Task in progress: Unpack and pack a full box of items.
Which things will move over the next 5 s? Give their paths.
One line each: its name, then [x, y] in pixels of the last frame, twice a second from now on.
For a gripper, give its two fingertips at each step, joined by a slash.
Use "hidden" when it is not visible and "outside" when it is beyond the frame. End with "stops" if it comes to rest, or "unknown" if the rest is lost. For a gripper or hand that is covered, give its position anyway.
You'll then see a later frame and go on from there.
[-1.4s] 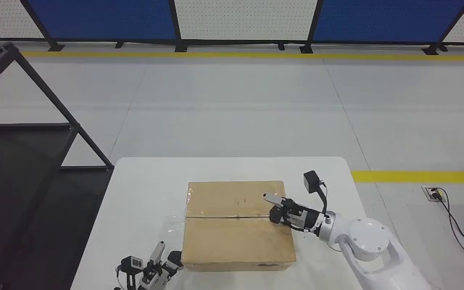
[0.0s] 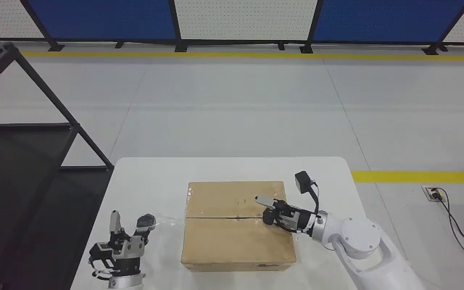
clear packing tape strip: [164, 221] [165, 218] [166, 215] [169, 212] [176, 209] [186, 205] [193, 201] [199, 202] [204, 204] [209, 206] [213, 207]
robot's left gripper: [149, 217]/[111, 213] [148, 207]/[107, 206] [149, 203]/[108, 207] [161, 199]/[122, 202] [170, 196]/[133, 201] [189, 194]/[161, 194] [200, 194]/[177, 191] [207, 196]/[188, 193] [218, 198]/[205, 194] [228, 202]/[219, 198] [236, 202]/[231, 197]
robot's right gripper: [257, 196]/[266, 215] [259, 196]/[267, 215] [259, 196]/[267, 215] [259, 195]/[267, 215] [257, 195]/[266, 214] [259, 196]/[267, 215] [264, 195]/[271, 214] [273, 193]/[278, 212] stops

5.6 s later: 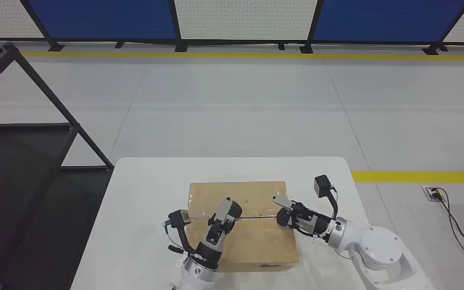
clear packing tape strip: [210, 209] [202, 212] [193, 210] [193, 210] [193, 210] [194, 214] [195, 216] [197, 214] [201, 213] [203, 211] [203, 208]
robot's left gripper: [233, 203]/[227, 200] [224, 206]/[214, 203] [206, 200]/[194, 198] [198, 199]/[198, 199] [203, 200]/[203, 200] [215, 209]/[215, 209] [213, 211]/[213, 211] [217, 214]/[217, 214] [222, 210]/[227, 210] [219, 208]/[236, 212] [222, 202]/[238, 213]

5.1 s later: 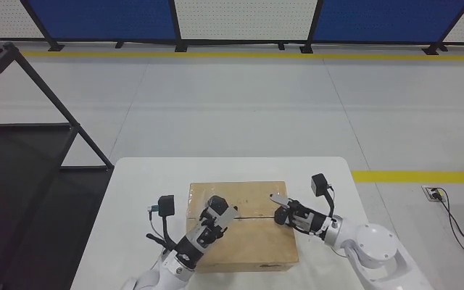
clear packing tape strip: [203, 207] [201, 209] [197, 209] [188, 221] [180, 233] [179, 237] [174, 238] stops
robot's left gripper: [221, 200]/[235, 209] [217, 205]/[226, 218] [212, 206]/[219, 223] [203, 226]/[201, 243] [218, 244]/[222, 263] [227, 249]/[230, 269] [212, 272]/outside [176, 287]/outside [160, 254]/[143, 255] [180, 248]/[158, 254] [181, 249]/[154, 262]

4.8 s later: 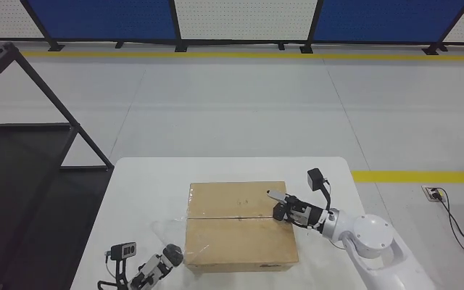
clear packing tape strip: [173, 238] [178, 237] [181, 236] [182, 236] [183, 237] [184, 237] [184, 233] [185, 230] [185, 229] stops
robot's left gripper: [179, 249]/[154, 258] [183, 252]/[154, 270] [183, 250]/[155, 268] [186, 245]/[163, 261] [189, 246]/[172, 262] [191, 243]/[169, 259] [193, 238]/[168, 253] [191, 236]/[166, 249] [191, 233]/[177, 240] [188, 230]/[172, 236] [184, 224]/[166, 230]

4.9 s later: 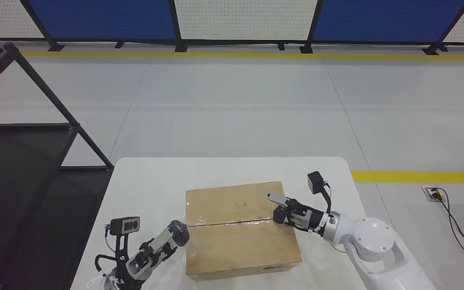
clear packing tape strip: [182, 229] [178, 227] [175, 227] [169, 229] [162, 230] [157, 231] [149, 233] [149, 243] [157, 248] [170, 248] [170, 248]
robot's left gripper: [185, 226]/[168, 231] [178, 219]/[158, 224] [179, 219]/[157, 223] [162, 222]/[131, 230] [150, 223]/[111, 230] [143, 228]/[99, 235] [132, 232]/[80, 240] [130, 254]/[91, 256] [122, 280]/[93, 278] [126, 287]/[103, 286] [151, 271]/[129, 277]

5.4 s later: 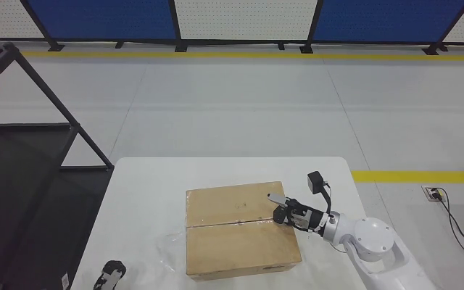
clear packing tape strip: [170, 248] [170, 248] [170, 248] [170, 247] [170, 244] [171, 246] [167, 243] [172, 246] [171, 246] [165, 246] [157, 242]
robot's left gripper: [118, 263]/[117, 274] [123, 258]/[139, 270] [141, 260]/outside [145, 257]/[169, 287] [157, 253]/[174, 284] [172, 258]/[179, 272] [147, 249]/[155, 263] [175, 259]/[183, 276] [177, 266]/[181, 284] [167, 270]/[167, 289] [145, 260]/[135, 279]

